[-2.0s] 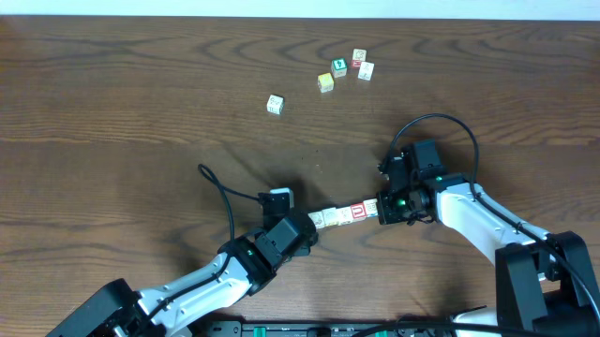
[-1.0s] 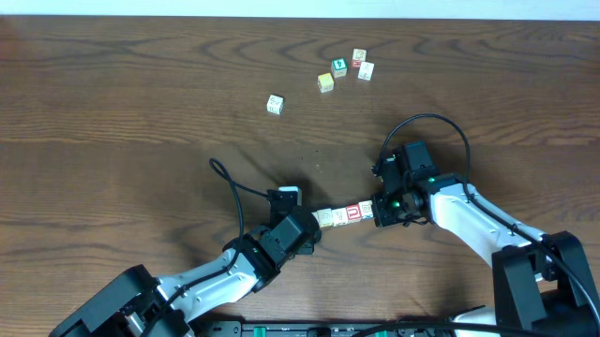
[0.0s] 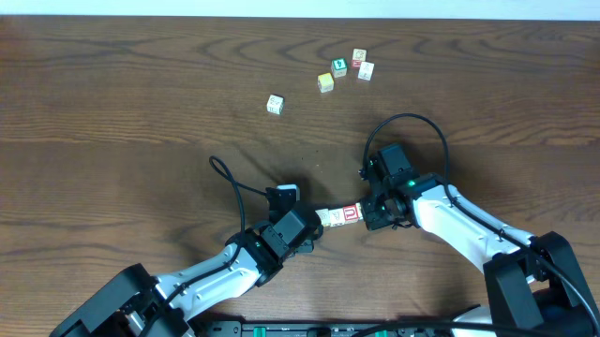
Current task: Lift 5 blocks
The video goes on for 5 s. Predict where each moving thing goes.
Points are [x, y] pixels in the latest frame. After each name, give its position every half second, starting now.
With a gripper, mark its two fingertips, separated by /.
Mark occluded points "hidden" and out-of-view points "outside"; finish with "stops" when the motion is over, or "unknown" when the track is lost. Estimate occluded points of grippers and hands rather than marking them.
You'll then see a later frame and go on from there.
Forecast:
white picture block: [308, 221] [307, 220] [306, 220] [306, 220] [308, 219] [310, 216] [310, 214] [310, 213] [311, 209] [313, 204] [314, 198]
white block with yellow side: [322, 218] [320, 218] [319, 217] [319, 218] [322, 217] [324, 214] [324, 212] [324, 211] [326, 207] [328, 202] [329, 197]
white block with red drawing: [337, 216] [335, 216] [334, 215] [335, 216] [337, 215] [339, 213] [340, 211] [340, 210] [342, 206] [344, 202] [346, 197]
red letter U block: [351, 213] [349, 212] [348, 212] [349, 212] [351, 212] [353, 210] [354, 208] [354, 207] [357, 204] [360, 199] [362, 194]
white block with blue side: [364, 211] [362, 210] [361, 209] [362, 209] [364, 210] [366, 207] [367, 206] [368, 204] [371, 201] [374, 197] [377, 192]
robot's left gripper: [300, 224]/[301, 224] [299, 224]/[300, 224] [298, 223]/[299, 223] [300, 224]/[301, 224] [301, 223]/[302, 223] [303, 218]/[304, 218] [303, 216]/[304, 216] [303, 215]/[304, 215] [306, 208]/[307, 208] [306, 205]/[307, 205] [306, 200]/[308, 200]
robot's right gripper: [372, 213]/[372, 213] [368, 210]/[368, 210] [367, 211]/[367, 211] [368, 214]/[368, 214] [370, 214]/[370, 214] [374, 213]/[374, 213] [375, 211]/[375, 211] [376, 209]/[376, 209] [381, 206]/[381, 206] [382, 201]/[382, 201] [384, 196]/[384, 196]

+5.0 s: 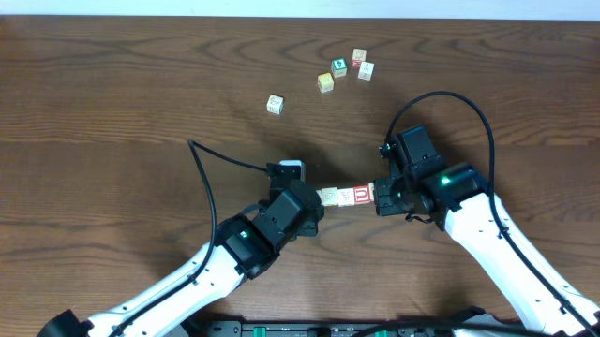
robot's left gripper: [306, 200]/[308, 200] [304, 197]/[306, 198] [305, 196]/[306, 196] [305, 191]/[307, 192] stops

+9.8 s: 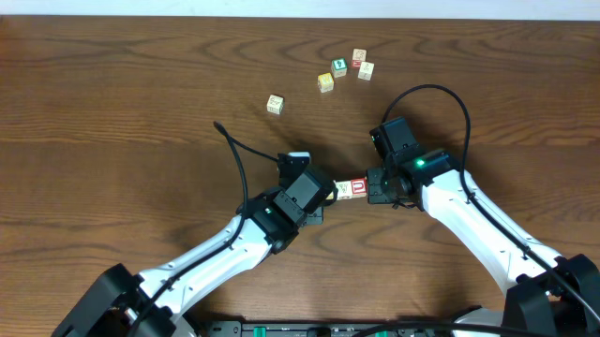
white picture block: [314, 193] [316, 192] [316, 195] [317, 197] [318, 199] [322, 201] [329, 203] [335, 205] stops
white block with yellow side: [328, 191] [330, 191] [330, 193] [331, 195] [332, 198] [336, 200] [343, 202] [349, 204] stops
white block with red drawing: [344, 190] [345, 190] [344, 193] [345, 195] [346, 198] [350, 200] [358, 202] [364, 204] stops
red letter U block: [358, 187] [360, 188] [359, 191] [359, 194] [360, 197] [364, 199] [372, 201] [378, 203] stops
white block with blue side: [372, 185] [374, 186] [373, 189] [373, 192] [374, 195] [378, 197] [386, 199] [392, 201] stops
robot's left gripper: [307, 194]/[308, 194] [308, 193]/[310, 193] [308, 196]/[309, 196] [311, 197]/[312, 197] [309, 199]/[313, 199] [305, 205]/[312, 206] [298, 205]/[317, 206] [291, 199]/[314, 200] [235, 163]/[260, 159] [110, 166]/[154, 153] [44, 271]/[99, 251]
robot's right gripper: [379, 189]/[379, 189] [380, 188]/[380, 188] [378, 191]/[378, 191] [380, 194]/[380, 194] [382, 199]/[382, 199] [384, 203]/[384, 203] [391, 204]/[394, 204] [410, 209]/[410, 209] [408, 167]/[411, 168] [433, 105]/[466, 106] [492, 200]/[564, 208]

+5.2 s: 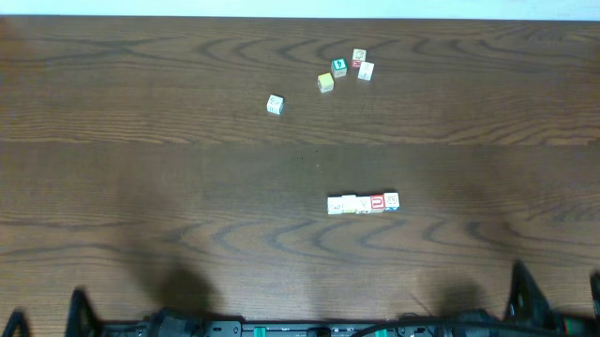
robot's left gripper: [17, 314]/[76, 293] outside outside [55, 323]/[108, 295] [71, 297]/[120, 271] [82, 239]/[125, 215] [104, 220]/[142, 196] [120, 219]/[155, 197] [125, 217]/[160, 197] stops
robot's right gripper: [518, 268]/[592, 279] [525, 307]/[596, 320] [557, 296]/outside [533, 224]/[598, 252] [499, 204]/[559, 228] [480, 179]/[532, 200] [433, 182]/[486, 183] [423, 200]/[474, 196] [418, 209]/[466, 201] stops

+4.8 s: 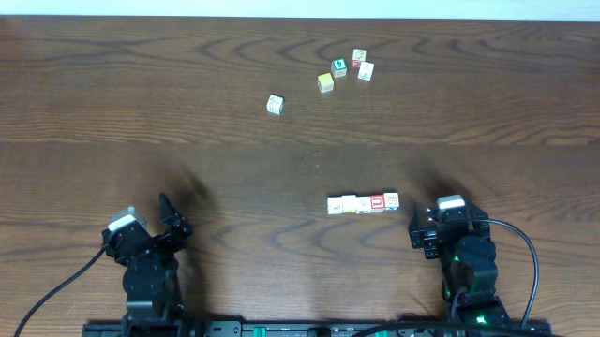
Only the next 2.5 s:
robot's right gripper: [417, 209]/[465, 201] [417, 209]/[465, 201] [431, 193]/[485, 190] [433, 192]/[487, 189] stops

